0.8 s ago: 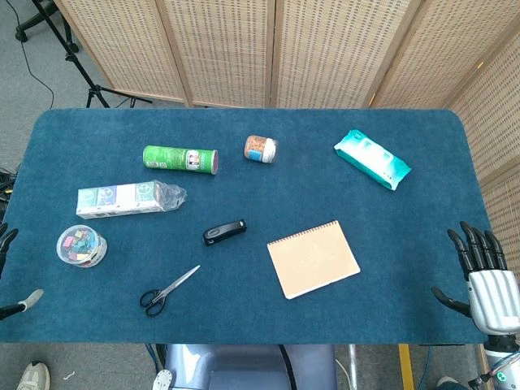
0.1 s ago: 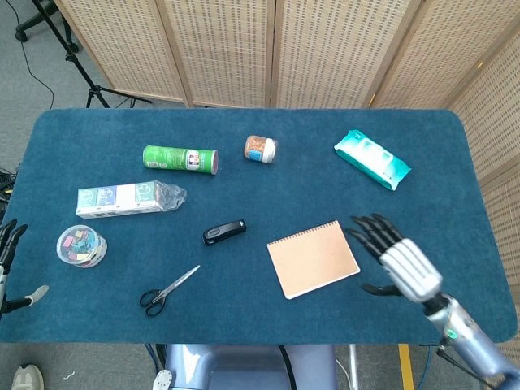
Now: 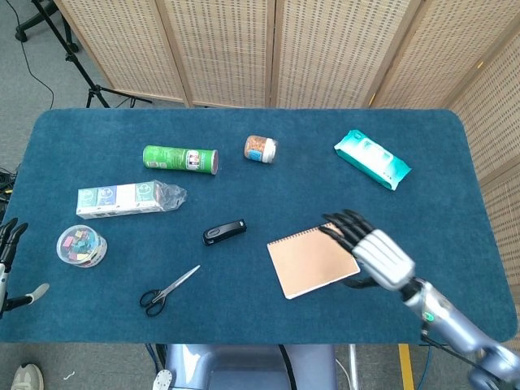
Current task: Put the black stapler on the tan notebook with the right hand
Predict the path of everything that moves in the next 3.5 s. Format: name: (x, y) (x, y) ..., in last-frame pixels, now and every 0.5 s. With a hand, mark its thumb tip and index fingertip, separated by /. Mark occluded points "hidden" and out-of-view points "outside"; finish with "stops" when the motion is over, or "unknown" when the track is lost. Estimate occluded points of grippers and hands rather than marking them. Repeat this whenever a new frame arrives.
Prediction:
black stapler: (224, 232) (224, 232) (224, 232) (225, 230) (261, 234) (289, 242) (302, 255) (306, 260)
left robot hand: (48, 285)/(27, 224) (44, 279)/(21, 218) (39, 273)/(12, 213) (37, 273)/(11, 213) (42, 276)/(19, 215) (47, 279)/(27, 218) stops
right robot hand: (344, 282)/(319, 227) (295, 263)/(268, 219) (252, 249)/(227, 215) (236, 233)/(227, 215) (273, 237)/(265, 220) (304, 245)/(295, 228) (318, 261)/(305, 234) (323, 271)/(301, 229)

